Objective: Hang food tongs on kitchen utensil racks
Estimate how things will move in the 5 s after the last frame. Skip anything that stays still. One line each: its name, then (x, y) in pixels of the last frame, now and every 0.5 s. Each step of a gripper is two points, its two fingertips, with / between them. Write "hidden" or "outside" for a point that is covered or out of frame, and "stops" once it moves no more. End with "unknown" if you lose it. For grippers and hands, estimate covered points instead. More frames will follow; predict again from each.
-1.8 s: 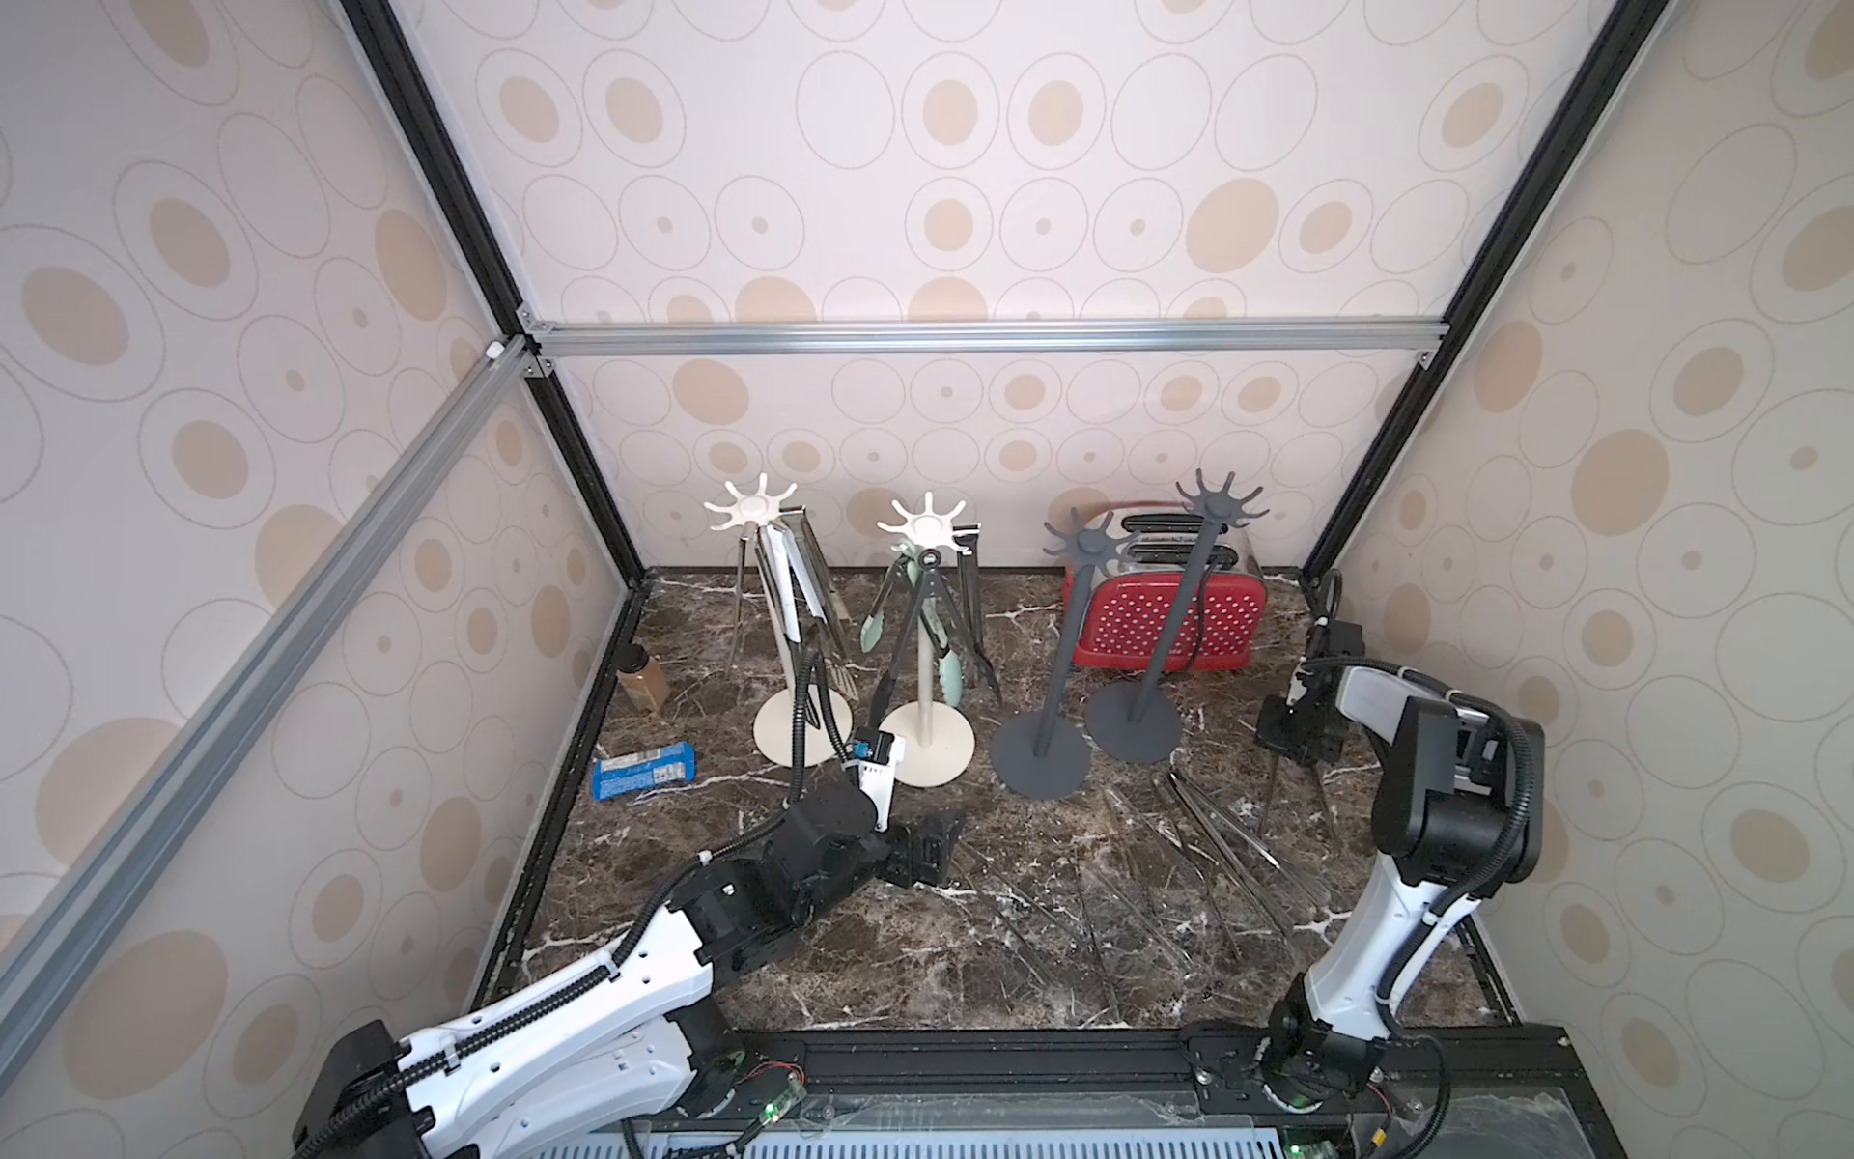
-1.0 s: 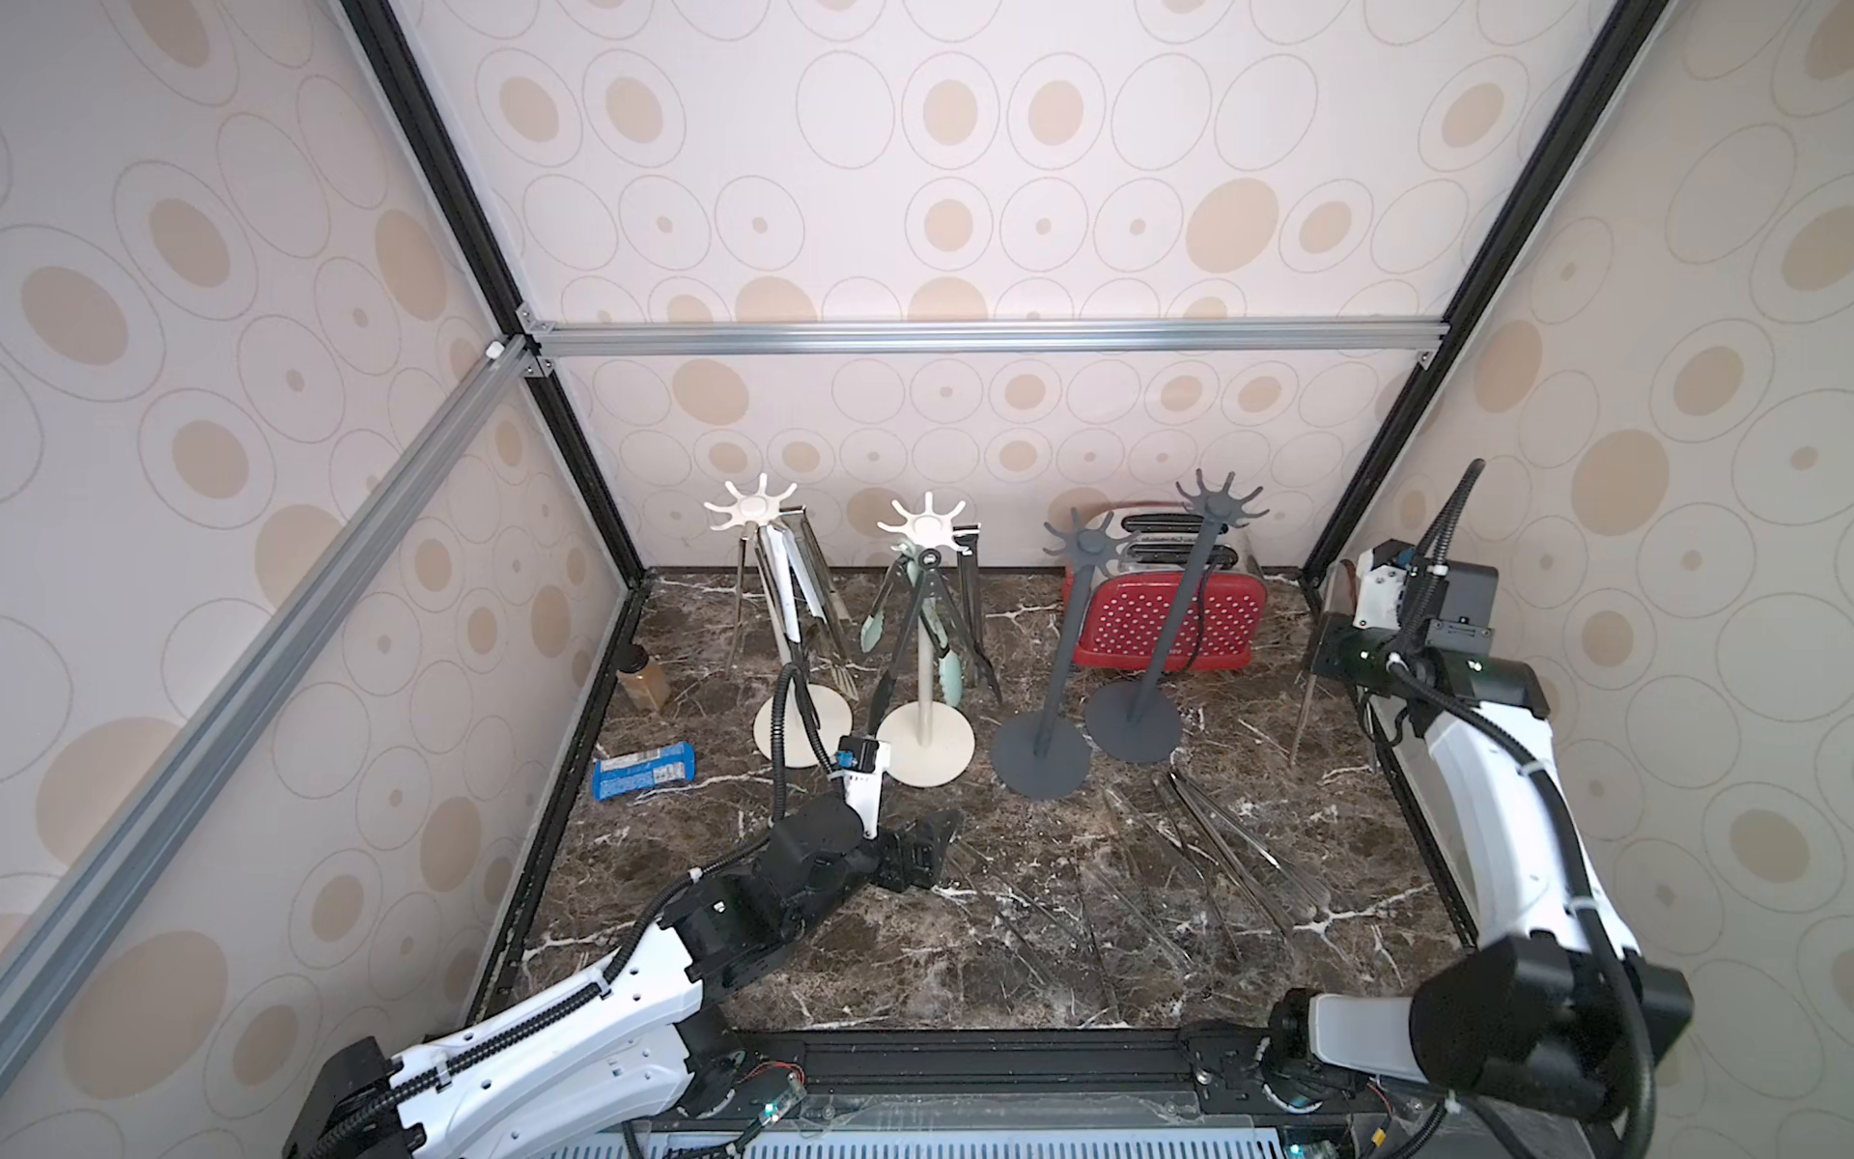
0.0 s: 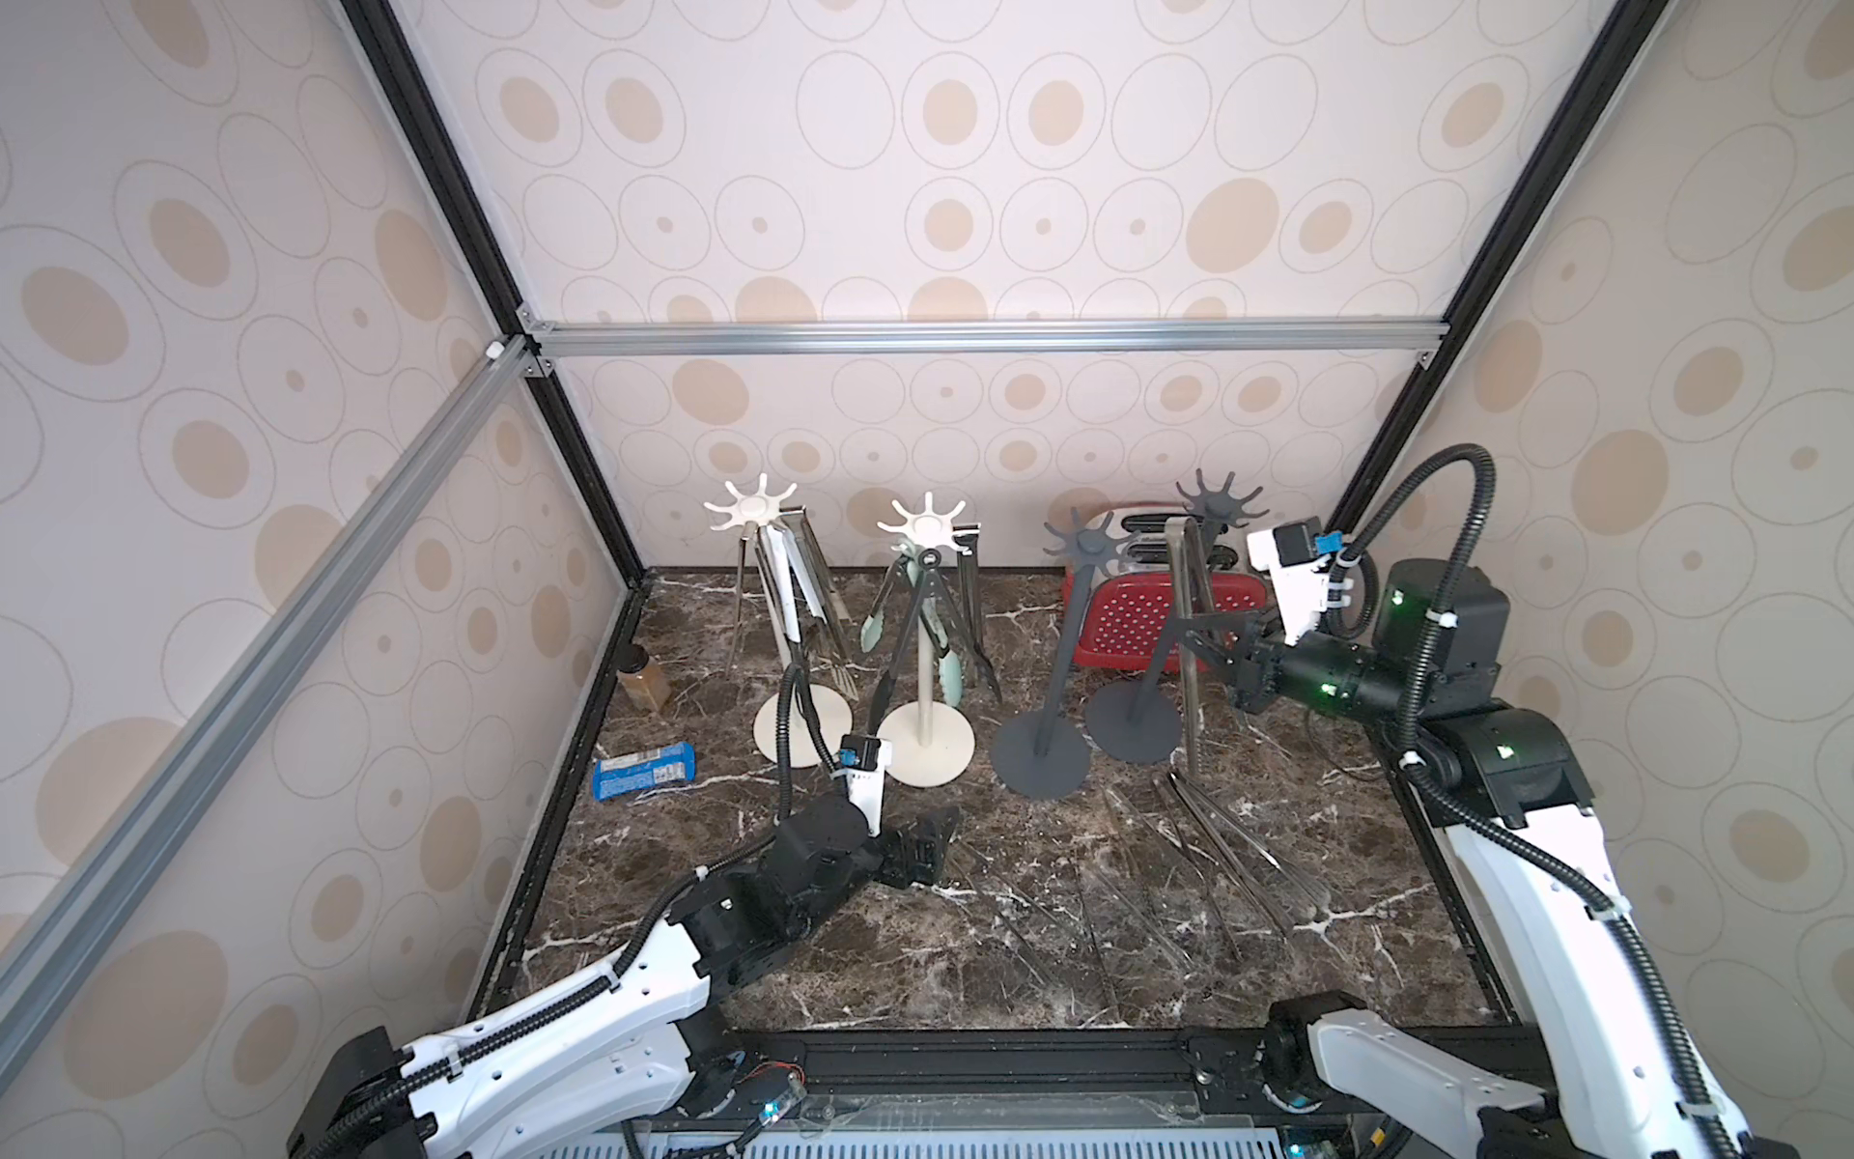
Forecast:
dark steel tongs: (1191, 637) (1167, 644) (1143, 650) (1122, 654) (1115, 650) stops
robot's left gripper: (888, 799)/(954, 810) (889, 799)/(954, 811) (889, 800)/(955, 813) (891, 803)/(957, 815) (892, 804)/(958, 816) (892, 804)/(958, 816) (893, 809)/(954, 817) (906, 848)/(966, 841) (928, 876)/(984, 858) (933, 895)/(984, 875) (931, 903)/(980, 883)
robot's right gripper: (1177, 622)/(1177, 622) (1144, 619)/(1144, 619) (1126, 638)/(1126, 638) (1115, 647)/(1115, 647) (1111, 645)/(1111, 645) (1105, 660)/(1111, 657) (1101, 685)/(1121, 678) (1120, 710)/(1148, 700) (1130, 724)/(1160, 715) stops

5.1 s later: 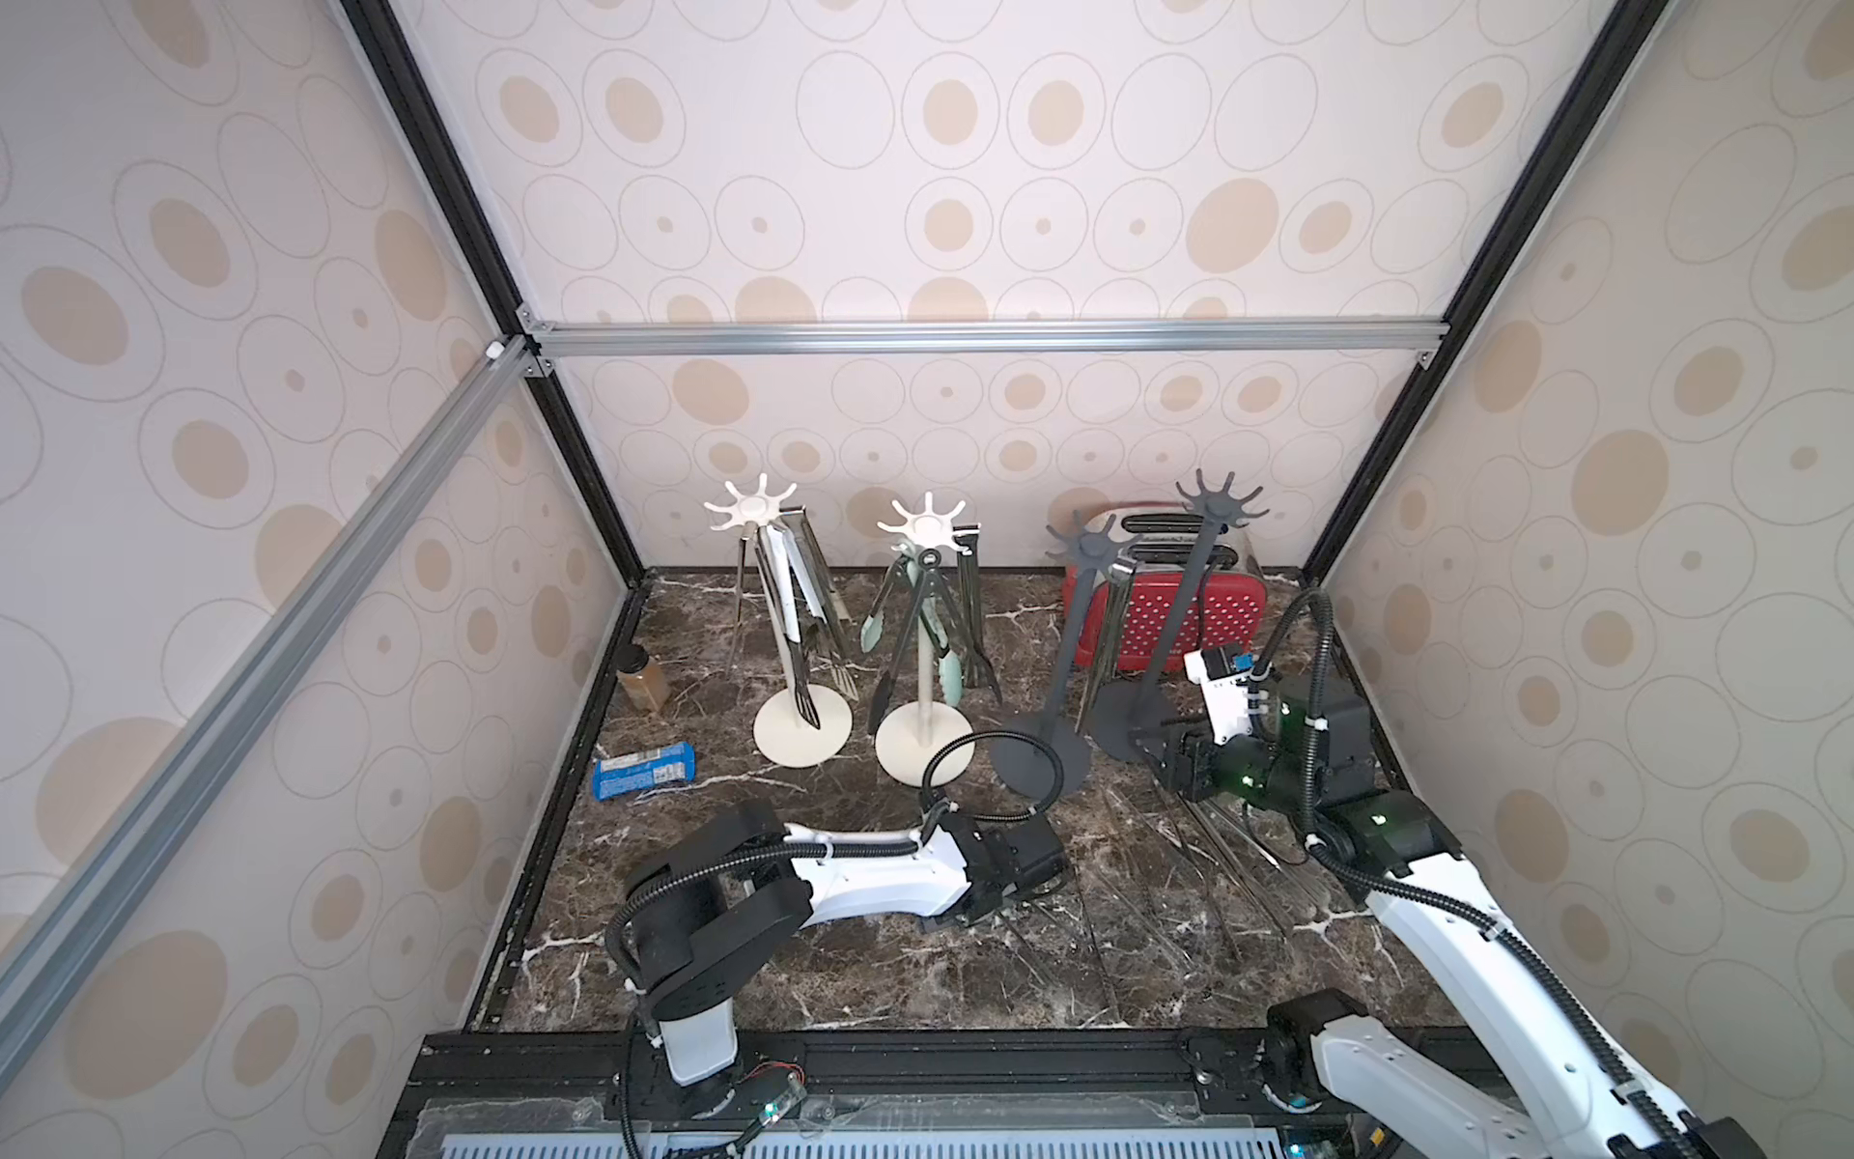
thin metal tongs: (1057, 939) (1057, 939) (1057, 939) (1057, 939) (1057, 939) (1056, 934) (1057, 920) (1060, 875) (1029, 795) (1020, 730) (1026, 695)
robot's left gripper: (933, 903)/(982, 882) (943, 902)/(977, 888) (946, 901)/(969, 891) (940, 899)/(952, 894) (930, 897)/(934, 895) (931, 889)/(931, 889) (945, 862)/(945, 862) (975, 820)/(976, 820) (1000, 759)/(1000, 759) (1001, 694)/(1001, 694) (1016, 643)/(1016, 643)

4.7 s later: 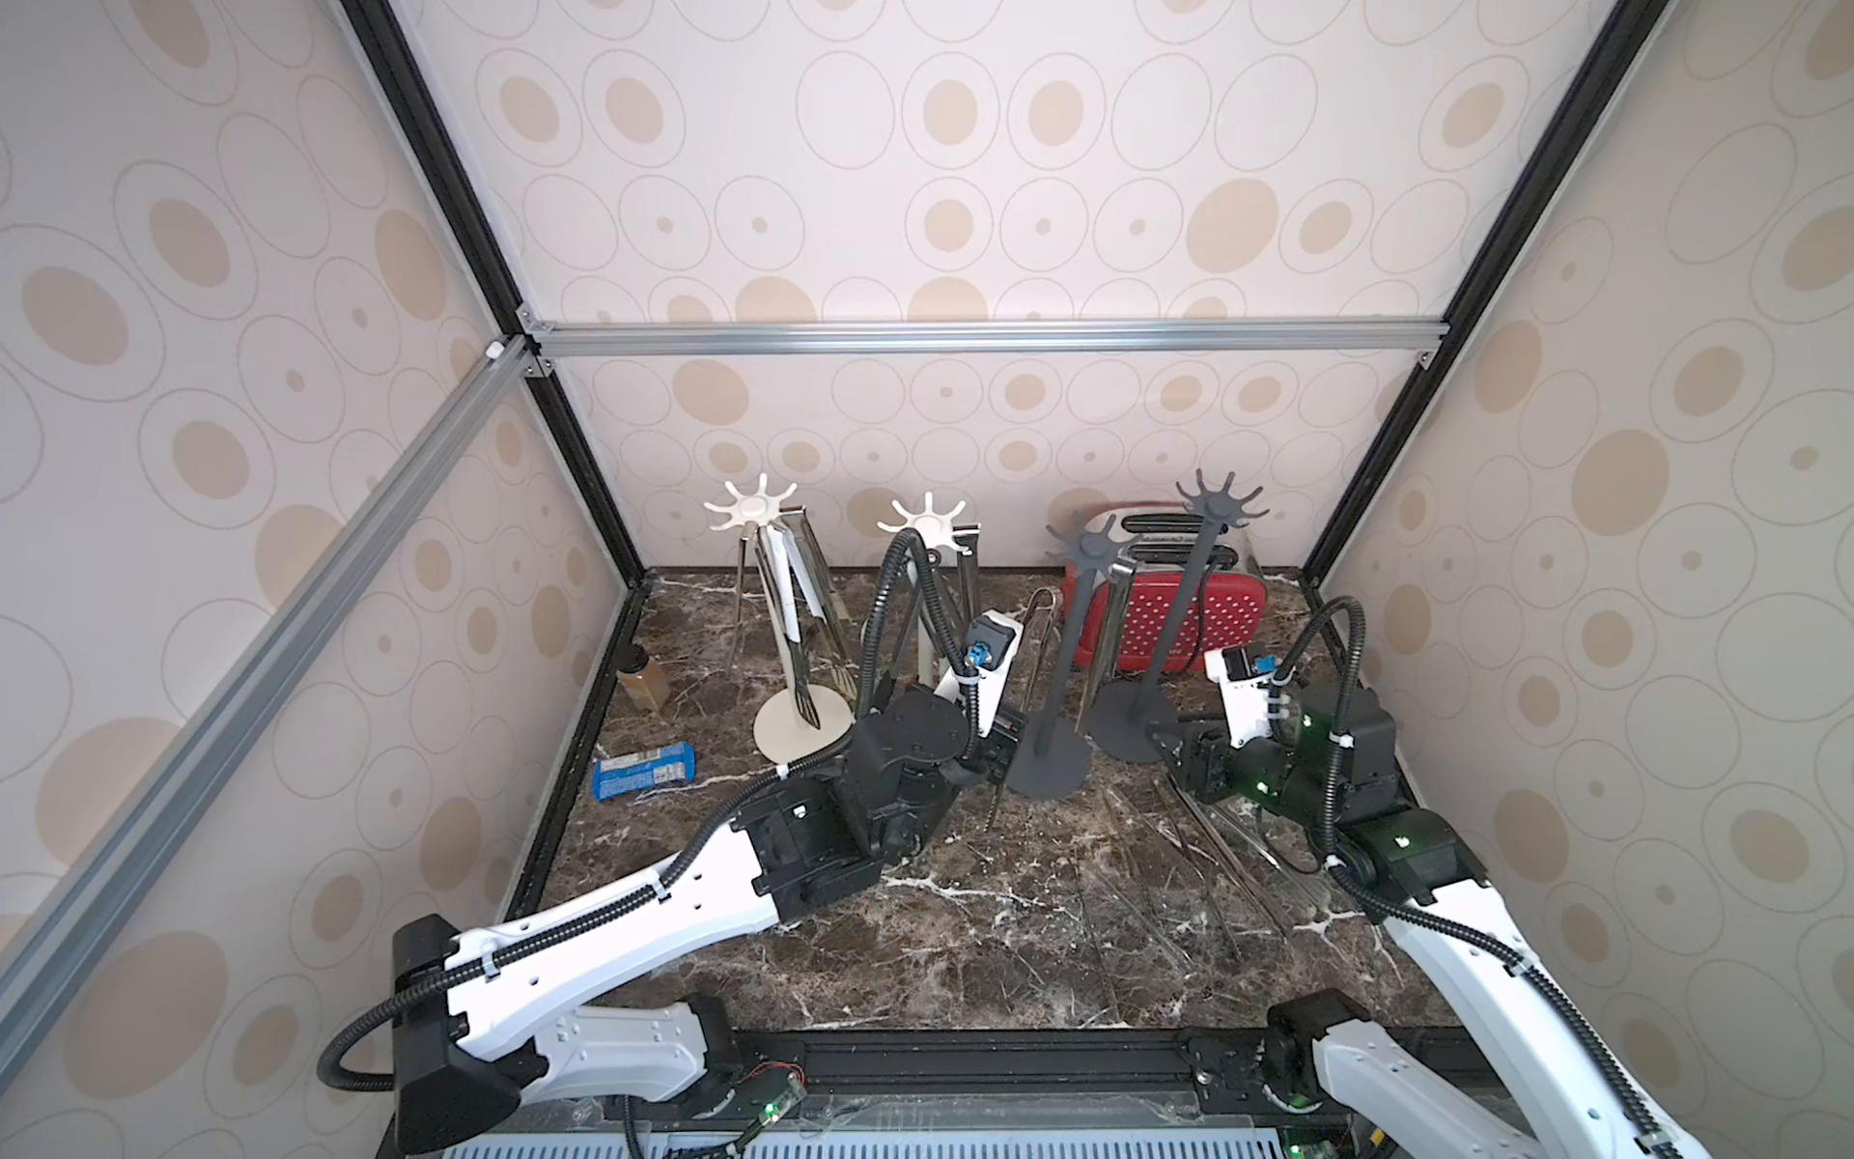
thin metal tongs: (1020, 707) (1031, 688) (1041, 672) (1047, 672) (1054, 671) (1059, 668) (1063, 665) stops
robot's left gripper: (1007, 669)/(1008, 669) (1022, 637)/(1022, 637) (1027, 628)/(1027, 629) (1037, 635)/(1037, 635) (1041, 635)/(1041, 635) (1044, 638)/(1044, 638) (1050, 636)/(1051, 637) (1045, 651)/(1059, 658) (1033, 650)/(1059, 663) (1000, 684)/(1028, 697) (985, 705)/(1014, 717)
robot's right gripper: (1149, 725)/(1178, 715) (1150, 729)/(1179, 719) (1150, 732)/(1179, 721) (1152, 732)/(1180, 721) (1152, 732)/(1181, 721) (1152, 732)/(1181, 721) (1153, 732)/(1181, 721) (1153, 731)/(1183, 720) (1166, 734)/(1197, 727) (1197, 760)/(1226, 763) (1211, 806)/(1245, 813)

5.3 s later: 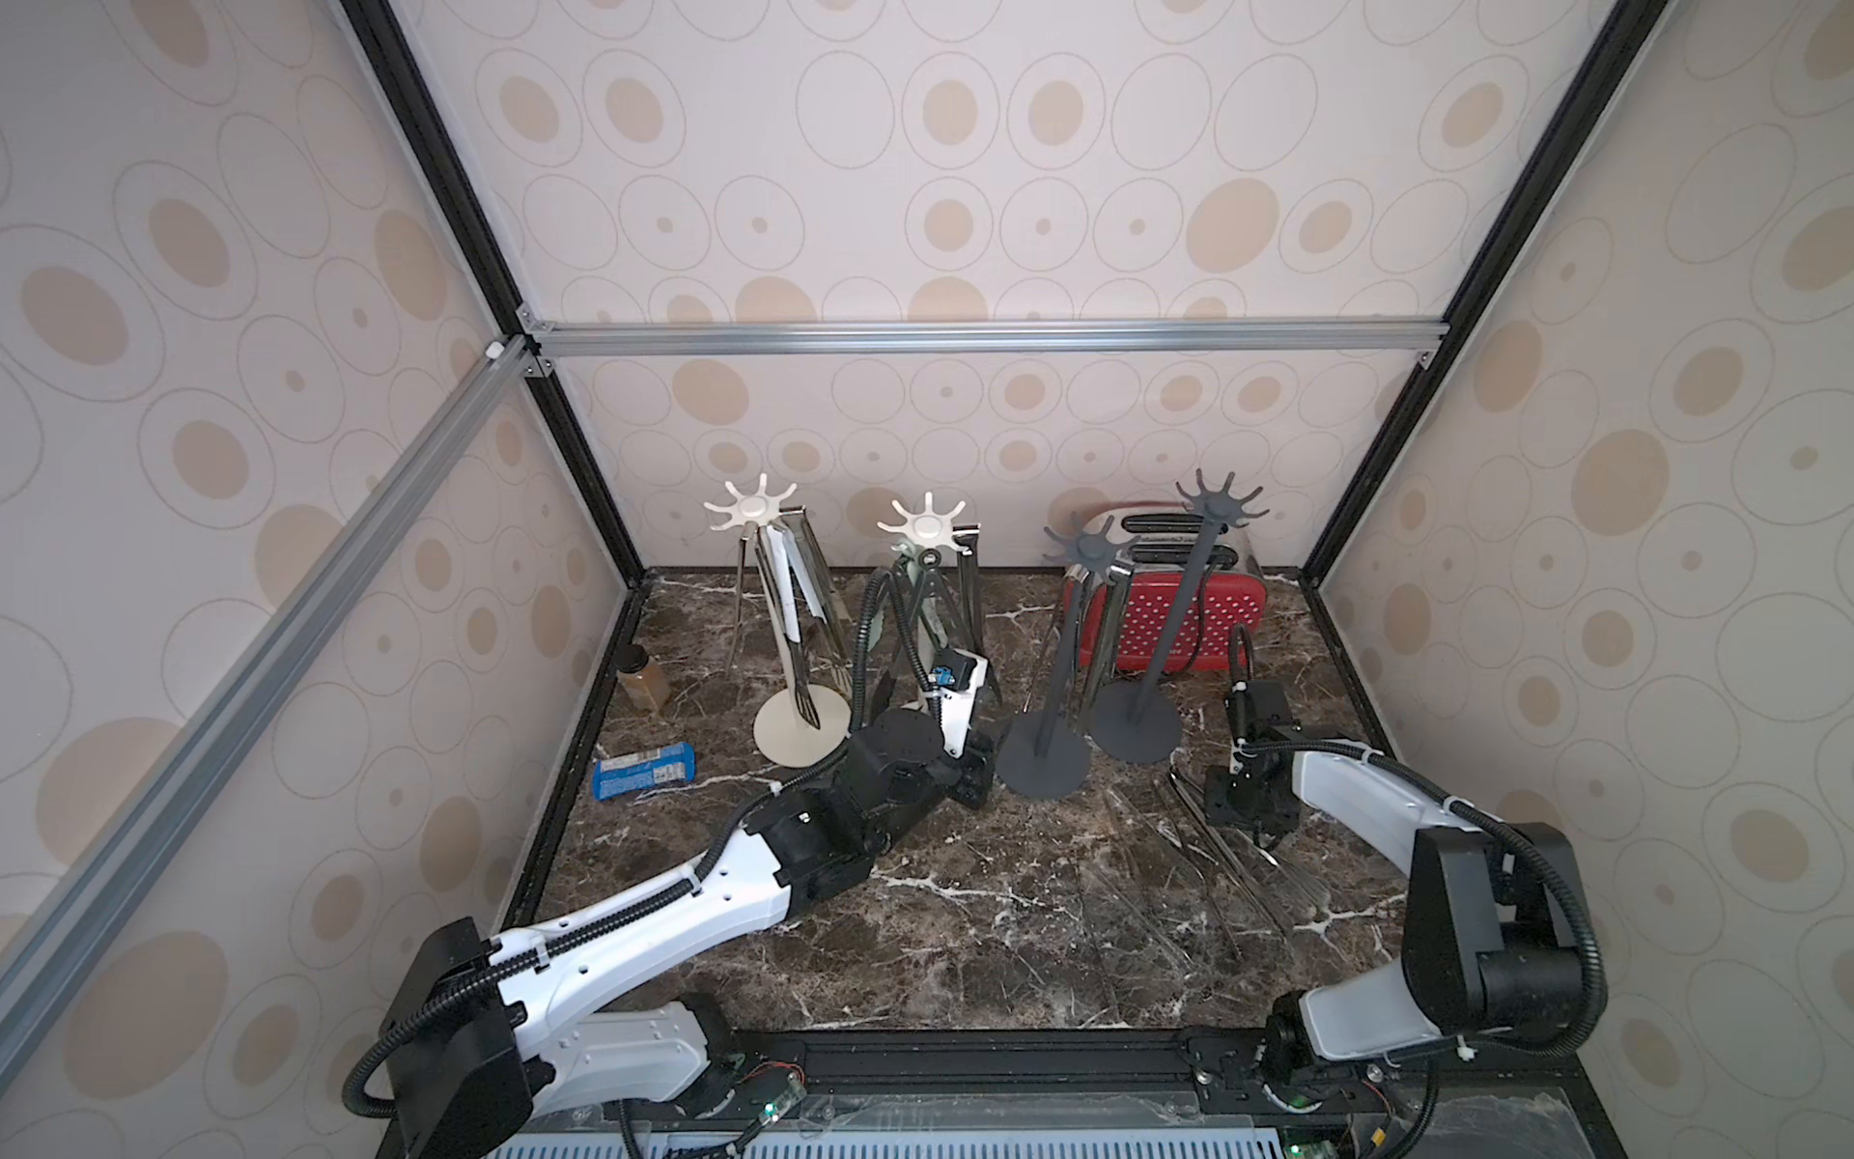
shiny silver tongs: (1231, 840) (1257, 831) (1287, 816) (1324, 789) (1326, 791) (1321, 791) (1309, 777) (1256, 736) (1214, 713) (1181, 698) (1148, 682)
robot's right gripper: (1216, 812)/(1251, 818) (1234, 805)/(1267, 811) (1267, 786)/(1290, 794) (1281, 766)/(1284, 767) (1274, 776)/(1287, 782) (1279, 784)/(1281, 785) (1281, 780)/(1283, 781) (1279, 693)/(1282, 693) (1215, 676)/(1217, 675) (1177, 651)/(1180, 650) (1144, 631)/(1146, 629)

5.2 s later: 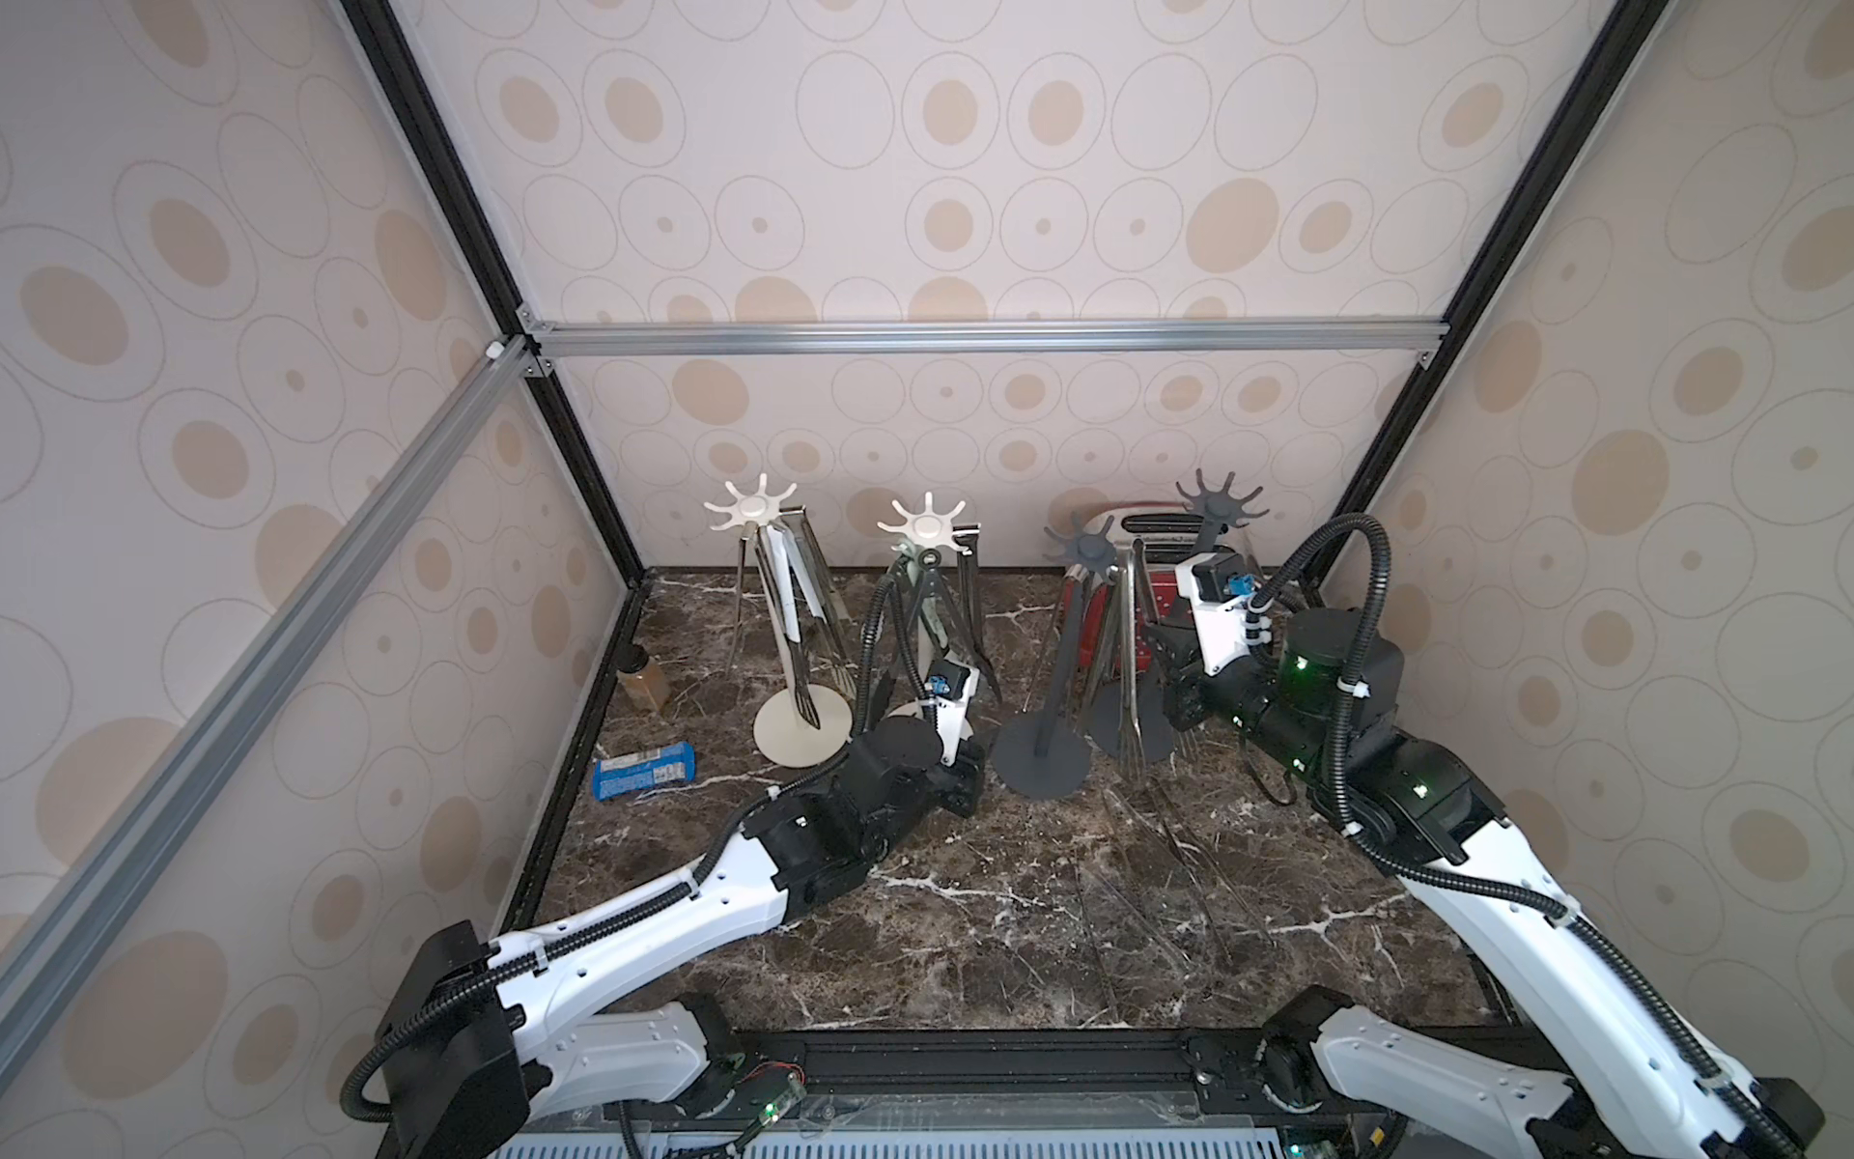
shiny silver tongs: (1136, 675) (1115, 669) (1101, 666) (1098, 666) (1095, 666) (1091, 664) stops
robot's right gripper: (1145, 625)/(1147, 623) (1129, 627)/(1132, 626) (1118, 635)/(1121, 634) (1116, 641)/(1118, 640) (1112, 640)/(1115, 639) (1111, 640)/(1113, 639) (1110, 642)/(1114, 641) (1104, 679)/(1117, 675) (1097, 687)/(1136, 674) (1165, 674)/(1221, 664) (1169, 638)/(1222, 634)

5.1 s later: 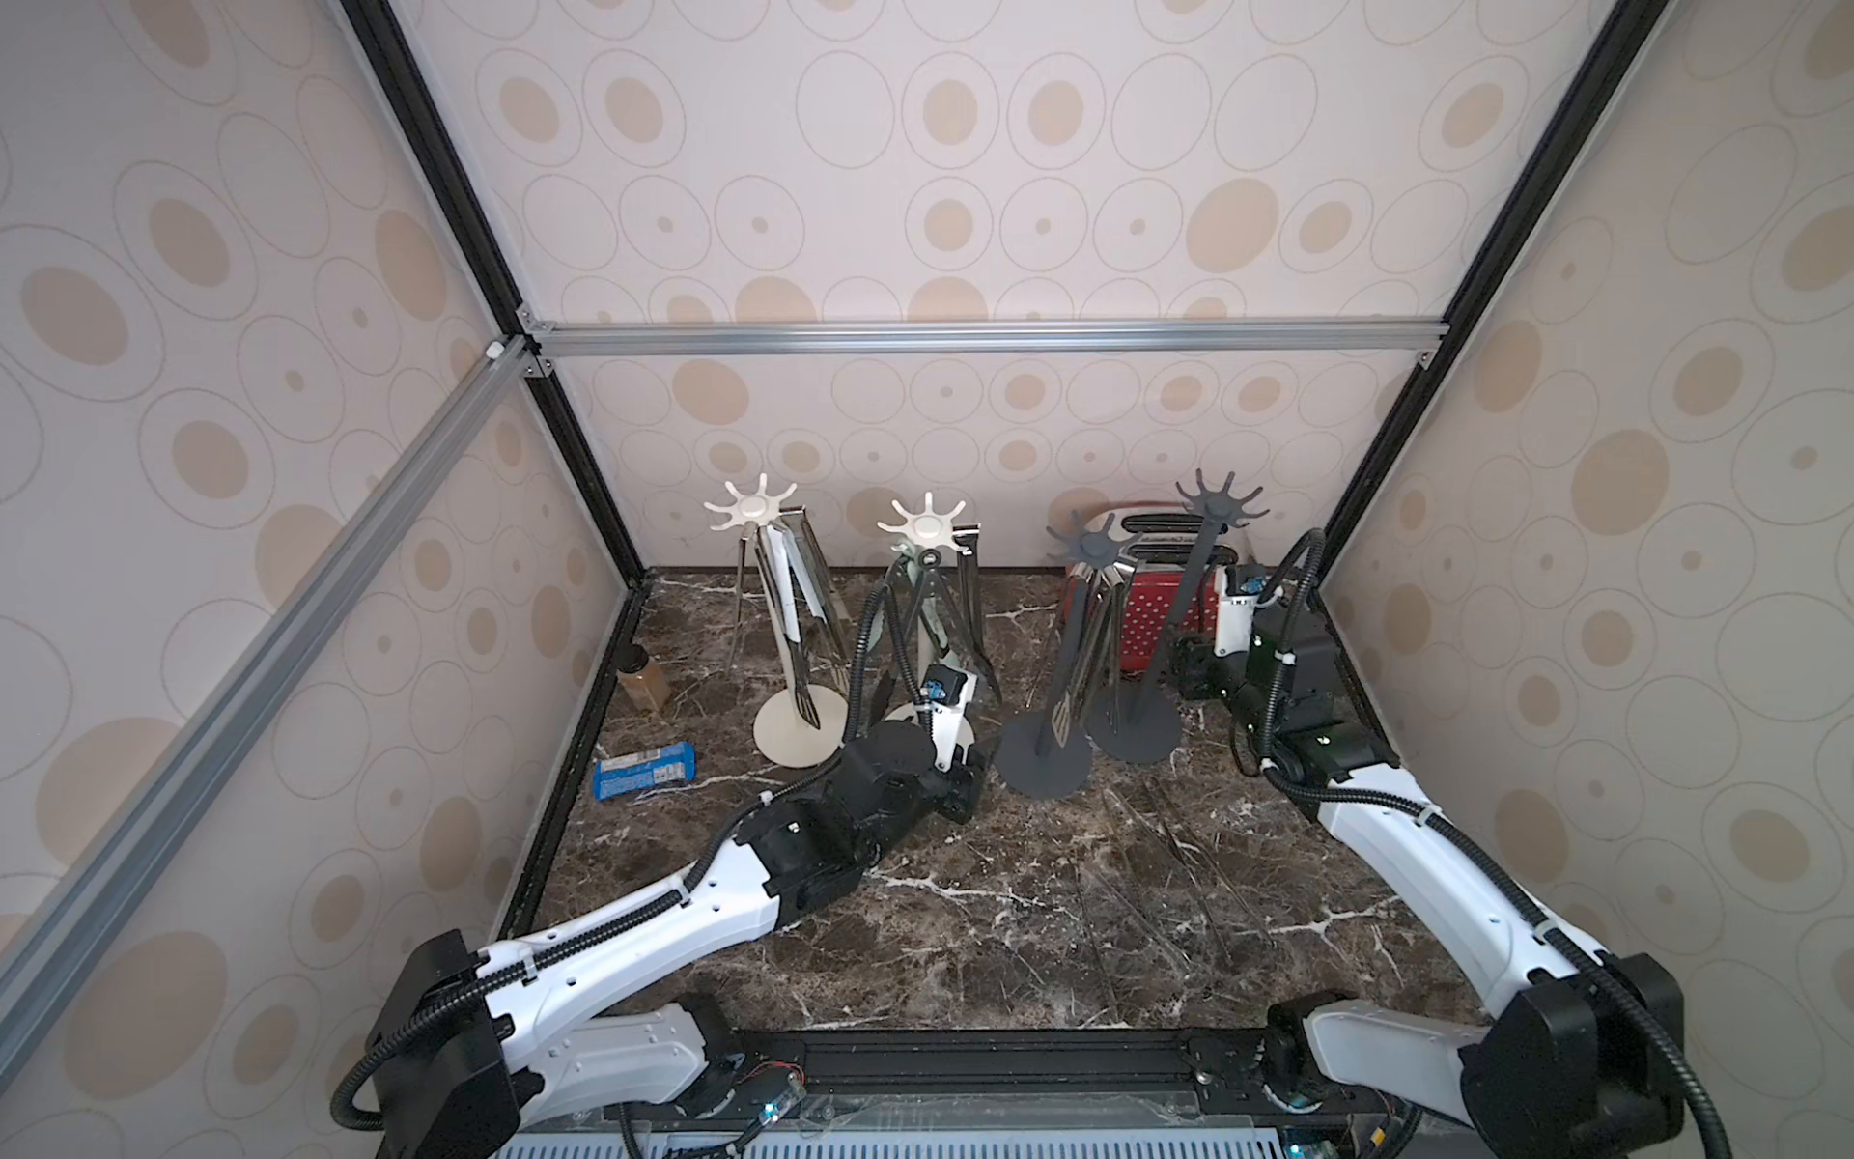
dark grey utensil rack: (1170, 626) (1170, 626) (1179, 623) (1201, 621) (1221, 646) (1192, 707) (1110, 755) (998, 766) (973, 753) stops
robot's left gripper: (960, 725)/(996, 740) (953, 728)/(990, 743) (949, 729)/(986, 744) (944, 729)/(981, 744) (934, 733)/(971, 746) (927, 734)/(965, 746) (898, 740)/(937, 750) (862, 753)/(902, 757) stops
robot's right gripper: (1170, 629)/(1223, 626) (1174, 588)/(1219, 588) (1176, 585)/(1187, 585) (1187, 588)/(1200, 588) (1228, 599)/(1241, 597) (1194, 671)/(1205, 666) (1098, 719)/(1103, 709) (966, 741)/(974, 729) (953, 722)/(963, 712) (957, 714)/(967, 705) (954, 715)/(974, 699)

